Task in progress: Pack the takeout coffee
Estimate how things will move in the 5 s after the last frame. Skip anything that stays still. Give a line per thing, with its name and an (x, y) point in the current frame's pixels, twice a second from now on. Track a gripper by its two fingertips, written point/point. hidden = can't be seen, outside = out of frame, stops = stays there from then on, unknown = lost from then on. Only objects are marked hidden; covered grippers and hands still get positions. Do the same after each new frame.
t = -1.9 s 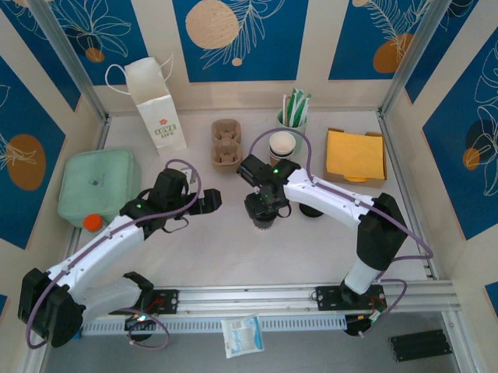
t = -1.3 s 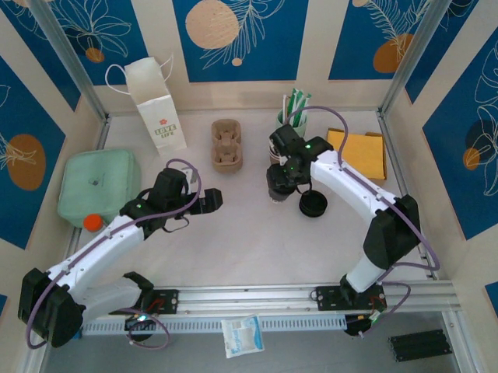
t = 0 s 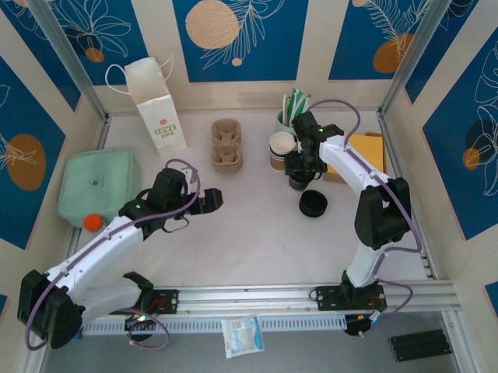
robot's left gripper: (195, 201)/(219, 197) (195, 201)/(219, 197) (194, 197)/(218, 192) (189, 176)/(215, 171) (176, 164)/(202, 156) (184, 169)/(209, 163) (187, 170)/(211, 165) stops
robot's right gripper: (293, 171)/(314, 169) (290, 167)/(315, 165) (292, 157)/(321, 155) (283, 143)/(310, 145) (244, 159)/(264, 166) (237, 171)/(248, 179) (237, 165)/(243, 169) (239, 160)/(243, 164) (237, 160)/(241, 163) (238, 161)/(239, 161) (240, 156)/(240, 156)

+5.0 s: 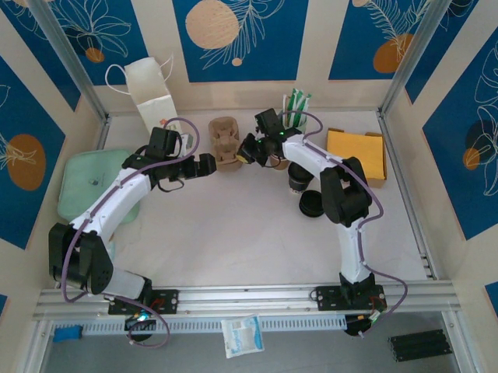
brown pulp cup carrier: (225, 141) (224, 134) (226, 127) (233, 142) (242, 182) (251, 205) (259, 207) stops
robot's left gripper: (189, 171)/(212, 166) (189, 171)/(212, 165) (189, 169)/(212, 163) (193, 166)/(215, 156) (200, 176)/(219, 164) (215, 194)/(236, 187) (218, 200)/(240, 194) (214, 197)/(236, 191) (194, 187)/(216, 180) (190, 188)/(212, 179) (189, 188)/(212, 179)
robot's right gripper: (240, 157)/(240, 157) (238, 144)/(238, 144) (238, 132)/(238, 132) (251, 152)/(251, 152) (261, 197)/(261, 197) (270, 220)/(270, 220) (277, 225)/(284, 230) (265, 205)/(281, 207) (254, 206)/(270, 203) stops

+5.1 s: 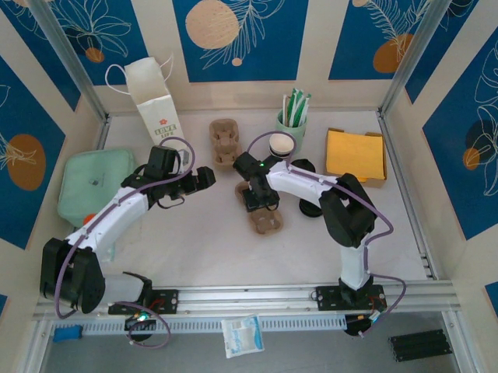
brown pulp cup carrier: (259, 207) (259, 207) (258, 194) (260, 191) (264, 190) (266, 186) (268, 182) (268, 182) (267, 182) (267, 183) (272, 180)
white paper bag: (156, 106) (156, 106) (156, 106) (156, 106) (156, 106) (156, 106) (156, 106) (159, 106) (169, 119) (178, 139) (189, 163)
robot's left gripper: (189, 188)/(212, 179) (189, 188)/(211, 179) (172, 142)/(197, 135) (156, 99)/(183, 94) (150, 88)/(178, 86) (156, 82)/(180, 79) (162, 78)/(179, 76) (171, 77)/(171, 76) (172, 83)/(173, 83) (183, 108)/(183, 108) (198, 139)/(199, 139)
robot's right gripper: (254, 208)/(266, 204) (256, 207)/(264, 204) (254, 194)/(263, 192) (256, 189)/(265, 188) (260, 192)/(268, 192) (262, 185)/(270, 186) (265, 180)/(273, 181) (265, 181)/(272, 182) (263, 181)/(271, 182) (265, 183)/(272, 184) (268, 180)/(275, 181)

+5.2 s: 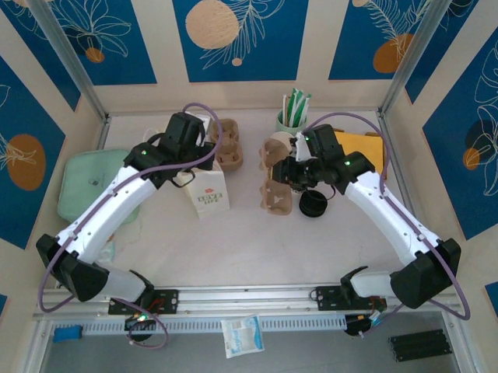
brown pulp cup carrier: (275, 176) (284, 175) (285, 175) (285, 175) (285, 175) (285, 172) (286, 168) (290, 169) (296, 171) (299, 172) (302, 171)
white paper bag: (198, 169) (209, 185) (217, 186) (215, 186) (215, 187) (216, 187) (216, 187) (216, 187) (216, 187) (219, 189) (226, 190)
robot's left gripper: (208, 150)/(209, 151) (228, 159)/(229, 159) (235, 160)/(236, 160) (234, 159)/(235, 159) (229, 157)/(238, 158) (213, 145)/(244, 150) (206, 137)/(238, 148) (218, 162)/(245, 177) (230, 181)/(255, 197) (246, 195)/(270, 213) (259, 196)/(283, 213)
robot's right gripper: (274, 175)/(281, 177) (283, 173)/(289, 175) (284, 174)/(290, 176) (283, 174)/(290, 176) (283, 174)/(290, 176) (284, 170)/(291, 172) (284, 167)/(291, 168) (288, 167)/(295, 169) (295, 169)/(302, 171) (298, 171)/(305, 173) (301, 170)/(307, 173)

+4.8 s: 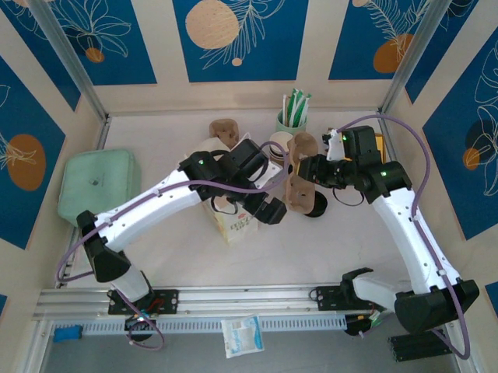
brown pulp cup carrier: (301, 173) (304, 168) (291, 145) (255, 141) (226, 148) (219, 158) (218, 167) (219, 167) (219, 159) (219, 164) (220, 169)
robot's left gripper: (256, 198)/(280, 215) (257, 186)/(282, 204) (200, 155)/(231, 167) (155, 166)/(186, 164) (170, 171)/(192, 170) (179, 174)/(189, 174) (184, 178)/(187, 178) stops
robot's right gripper: (300, 170)/(307, 173) (302, 166)/(309, 168) (296, 143)/(303, 144) (246, 138)/(254, 137) (219, 148)/(228, 146) (214, 159)/(222, 156) (216, 166)/(224, 162) (216, 168)/(224, 164) (216, 159)/(224, 156) (215, 161)/(223, 157) (216, 170)/(223, 166)

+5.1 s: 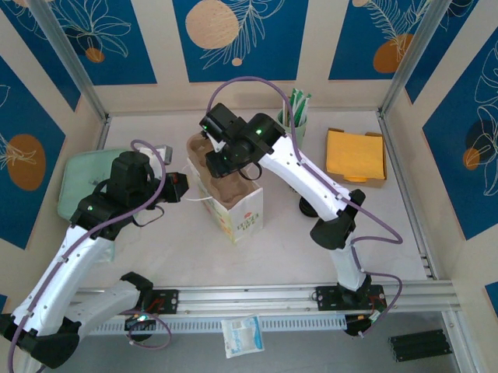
brown pulp cup carrier: (220, 169) (223, 173) (224, 178) (224, 181) (224, 183) (225, 186) (226, 189) (227, 194) (228, 197) stops
robot's right gripper: (216, 169)/(224, 165) (219, 172)/(227, 168) (223, 178)/(230, 174) (223, 180)/(230, 176) (223, 182)/(230, 178) (223, 186)/(230, 182) (226, 189)/(233, 185) (226, 190)/(231, 186) (226, 193)/(231, 189) (229, 195)/(234, 192) (232, 199)/(238, 196)

